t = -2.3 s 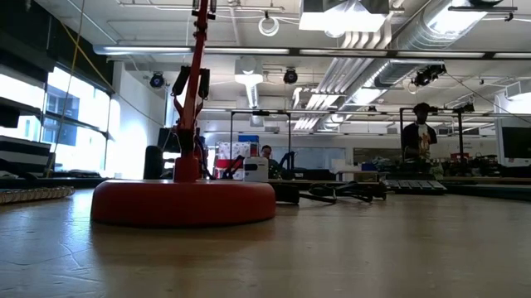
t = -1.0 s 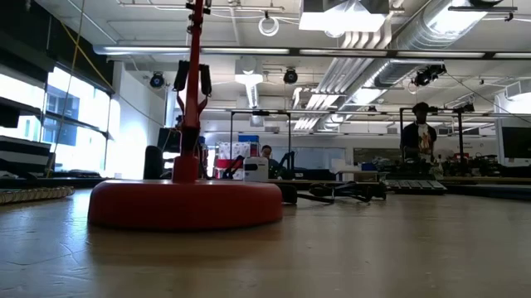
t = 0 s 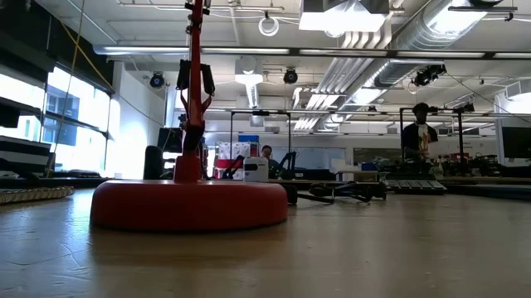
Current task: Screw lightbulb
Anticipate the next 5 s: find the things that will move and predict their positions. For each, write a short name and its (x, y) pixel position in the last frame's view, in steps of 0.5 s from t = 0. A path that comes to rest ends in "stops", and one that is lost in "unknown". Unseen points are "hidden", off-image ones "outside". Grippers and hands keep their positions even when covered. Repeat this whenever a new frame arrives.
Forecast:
red articulated desk lamp: (189, 166) (177, 166) (167, 166) (156, 168) (144, 170) (152, 169) (154, 169) (149, 170) (143, 171) stops

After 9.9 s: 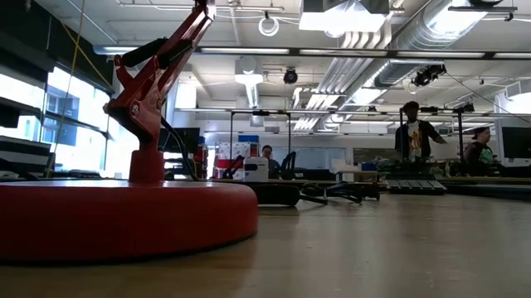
red articulated desk lamp: (140, 172) (140, 172) (140, 172) (140, 172) (140, 172) (140, 172) (136, 172) (129, 173) (122, 173) (117, 173) (115, 173)

